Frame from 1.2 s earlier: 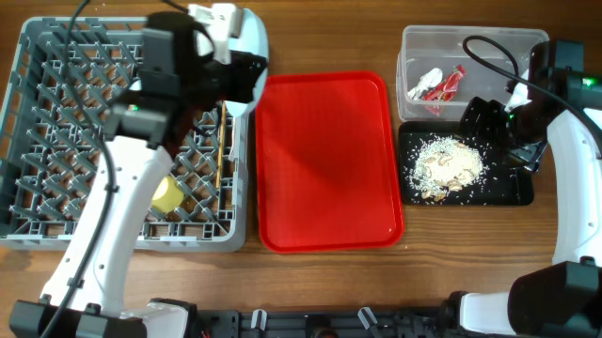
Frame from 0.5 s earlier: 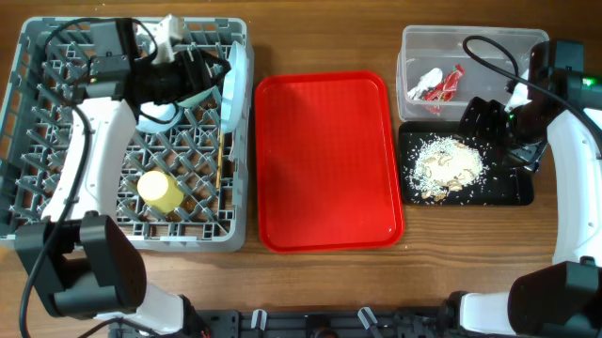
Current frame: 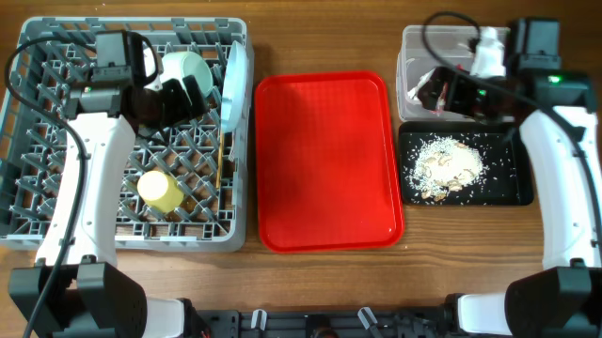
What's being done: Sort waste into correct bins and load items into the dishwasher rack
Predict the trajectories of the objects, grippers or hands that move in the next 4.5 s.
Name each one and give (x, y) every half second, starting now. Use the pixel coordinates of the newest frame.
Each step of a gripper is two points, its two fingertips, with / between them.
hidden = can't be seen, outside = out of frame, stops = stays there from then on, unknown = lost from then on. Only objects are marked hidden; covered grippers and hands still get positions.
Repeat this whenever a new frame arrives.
robot's left gripper: (164, 118)/(206, 98) (151, 158)/(198, 139) (141, 182)/(193, 170) (141, 182)/(193, 170) (141, 182)/(194, 170) (142, 182)/(194, 170) (142, 182)/(194, 170) (143, 193)/(194, 183) (159, 180)/(206, 177) (160, 179)/(207, 178)
robot's right gripper: (420, 93)/(464, 104) (409, 113)/(456, 119) (444, 145)/(500, 150) (444, 144)/(499, 149) (451, 159)/(508, 157) (428, 172)/(481, 168) stops

